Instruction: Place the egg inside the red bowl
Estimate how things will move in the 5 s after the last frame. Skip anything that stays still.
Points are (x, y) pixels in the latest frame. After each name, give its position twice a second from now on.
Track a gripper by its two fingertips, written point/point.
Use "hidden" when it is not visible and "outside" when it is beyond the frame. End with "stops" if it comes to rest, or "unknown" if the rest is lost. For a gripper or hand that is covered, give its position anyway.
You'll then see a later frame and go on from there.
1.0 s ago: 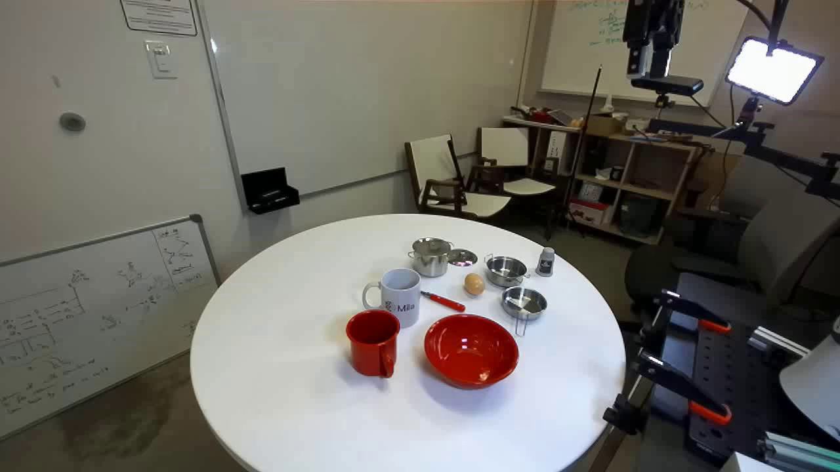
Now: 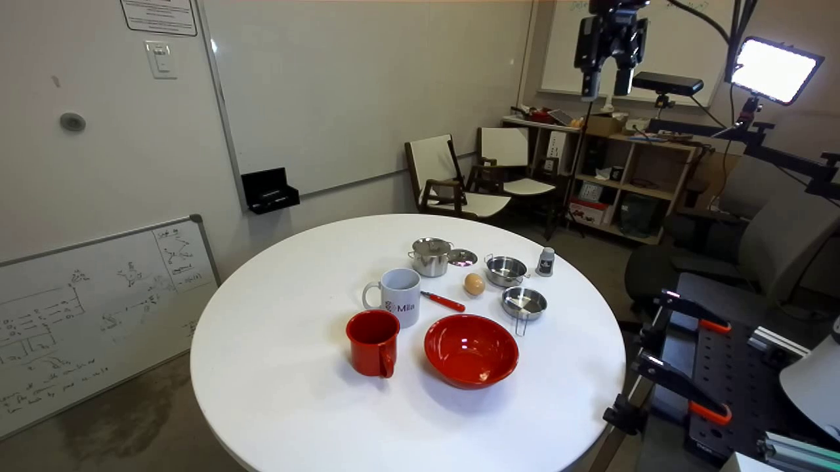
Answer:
brown egg: (474, 283) (474, 283) (474, 283) (474, 283) (474, 283) (474, 283) (474, 283) (474, 283) (472, 285) (467, 276) (462, 267)
gripper: (619, 95)/(588, 102) (555, 168)/(524, 179) (536, 215)/(509, 227) (534, 216)/(507, 229) (515, 243)/(485, 255) (498, 261)/(467, 271) (489, 270)/(458, 279) (487, 278)/(455, 286) (485, 283)/(459, 290) (481, 285)/(465, 288) (471, 269)/(455, 273)

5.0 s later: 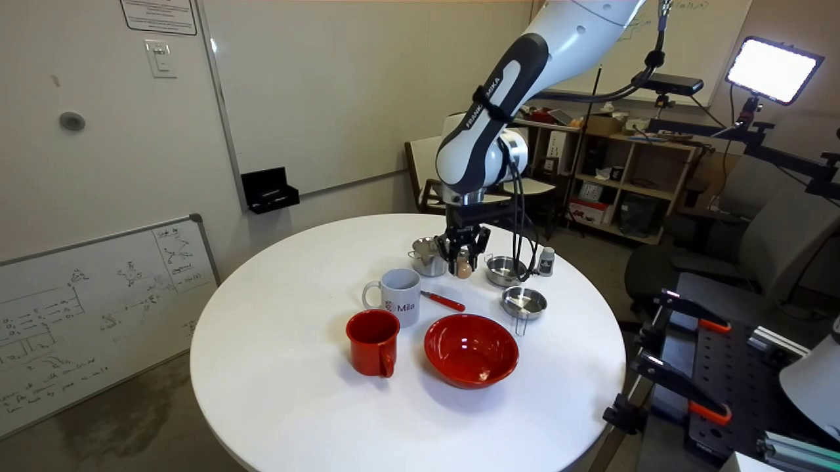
brown egg: (462, 267) (469, 252) (476, 264) (475, 268) (476, 296) (479, 314) (482, 327) (485, 340) (481, 343) stops
gripper: (471, 269)/(455, 273) (478, 252)/(465, 258) (485, 264)/(476, 271) (485, 267)/(476, 275) (483, 297)/(474, 306) (497, 321)/(488, 331) (504, 339)/(494, 349) (495, 338)/(485, 349) (489, 338)/(479, 349) (487, 344)/(476, 355) (489, 334)/(467, 354)

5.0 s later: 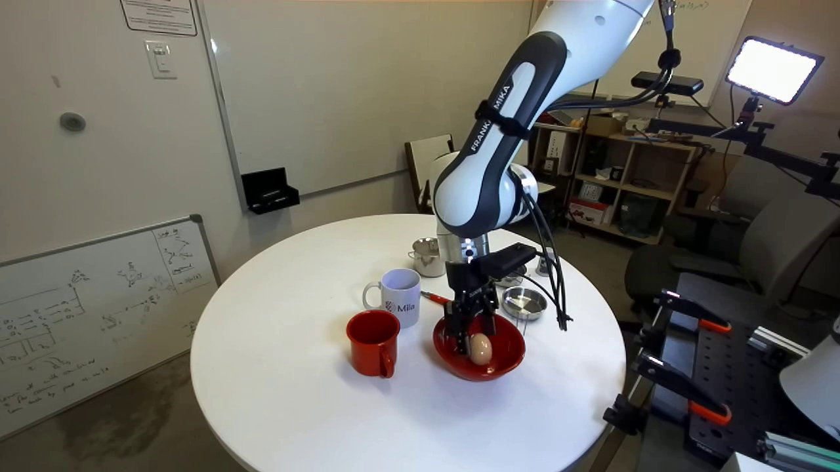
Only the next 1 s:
gripper: (489, 334)/(467, 354) (487, 326)/(463, 345) (483, 286)/(457, 302)

